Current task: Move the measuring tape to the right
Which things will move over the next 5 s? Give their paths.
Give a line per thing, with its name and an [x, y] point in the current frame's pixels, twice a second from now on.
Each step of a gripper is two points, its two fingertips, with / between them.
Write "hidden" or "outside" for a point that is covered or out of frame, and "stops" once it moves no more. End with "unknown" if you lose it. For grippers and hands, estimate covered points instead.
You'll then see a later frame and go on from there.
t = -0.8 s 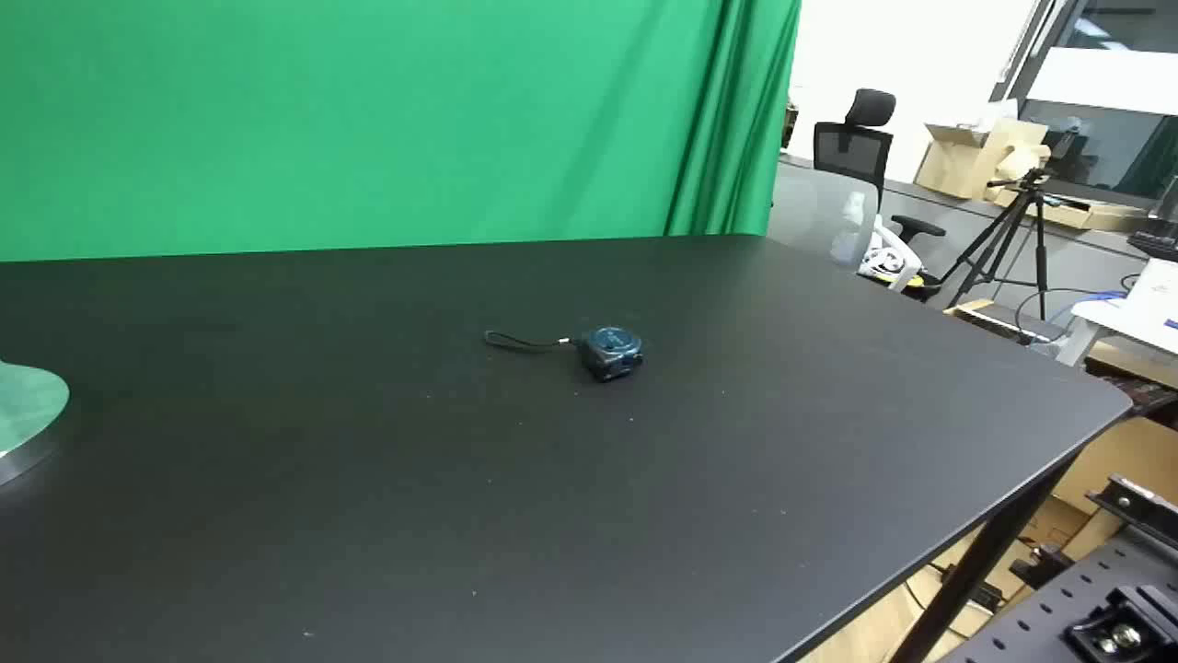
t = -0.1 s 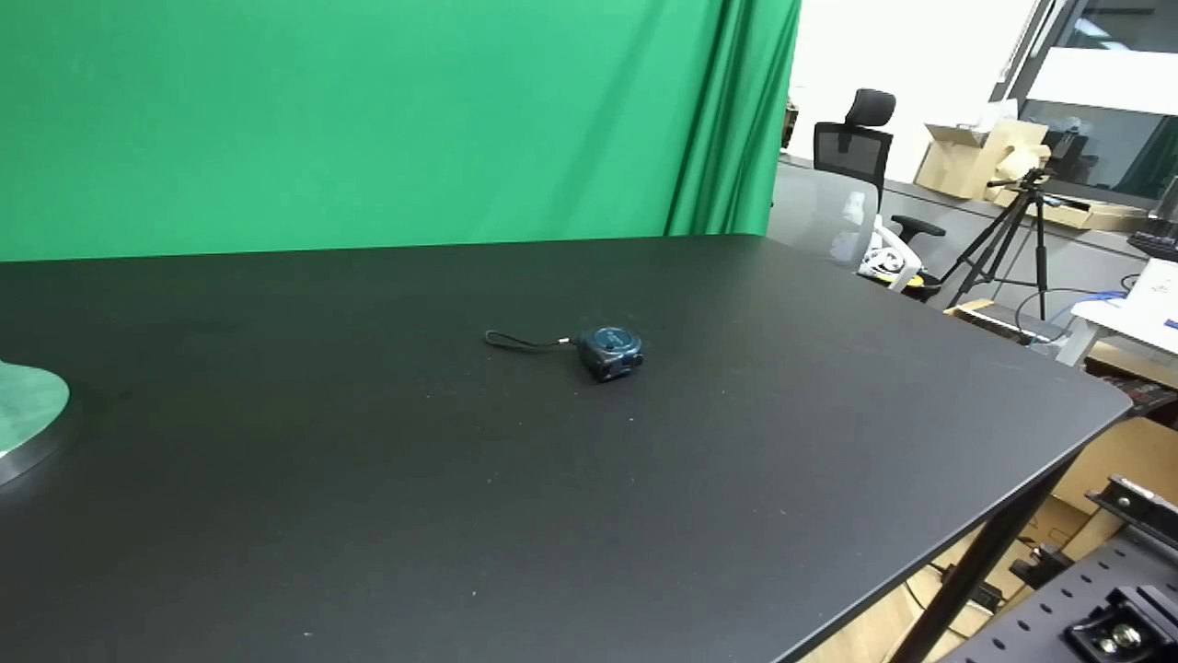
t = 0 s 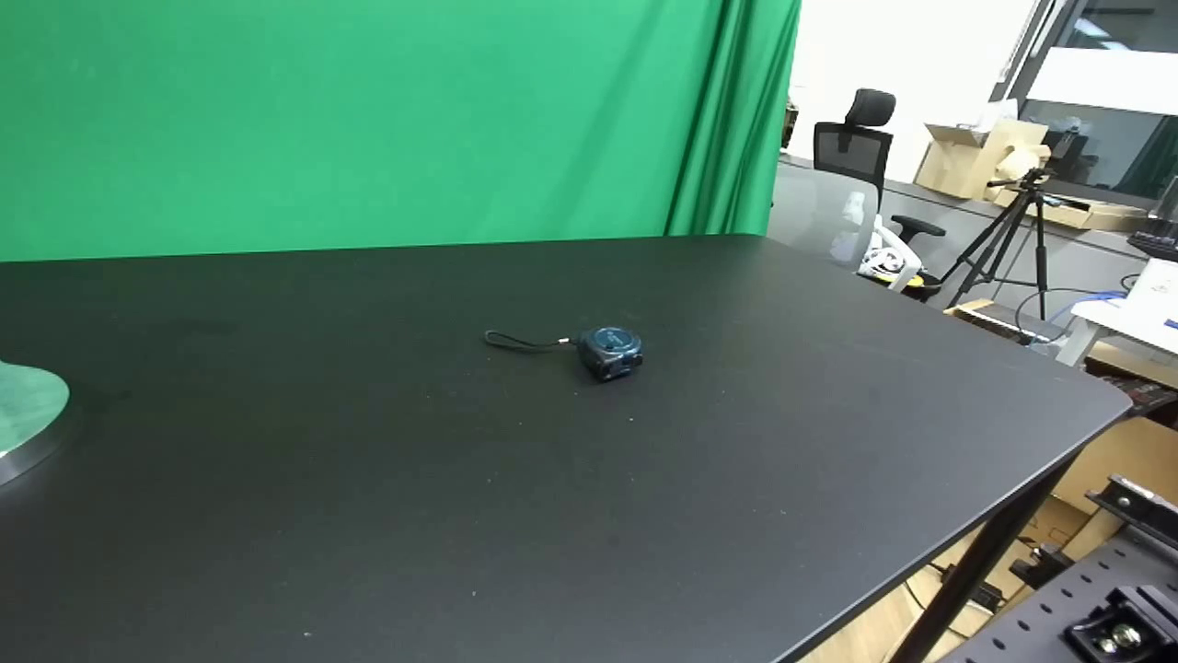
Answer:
gripper: outside outside [834, 79]/[787, 68] [753, 182]/[684, 174] [754, 182]/[690, 186] [714, 233]/[654, 250] [688, 297]/[629, 318] [672, 327]/[614, 350] [656, 334]/[597, 354] [635, 341]/[592, 355] [638, 337]/[594, 350]

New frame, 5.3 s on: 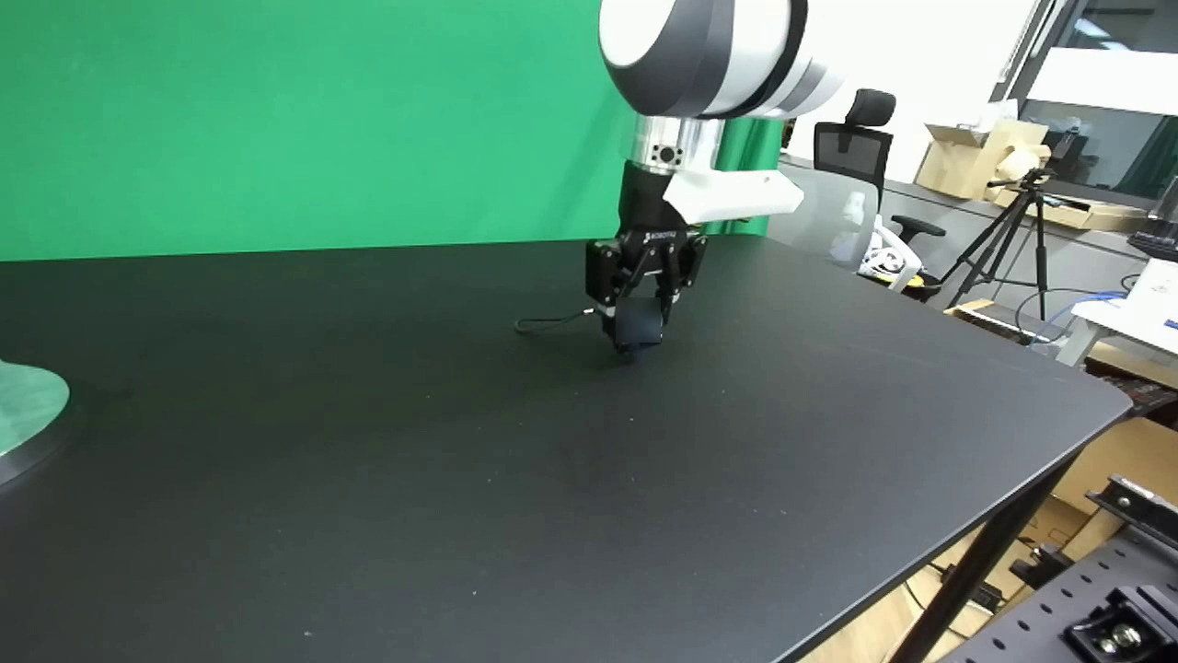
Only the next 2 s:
blue and black measuring tape: [635, 324] [699, 315] [734, 341] [744, 355] [744, 355]
gripper: [657, 320]/[614, 331] [723, 312]/[680, 319] [758, 344]/[713, 345] [773, 349]/[722, 349] [776, 327]/[716, 327]

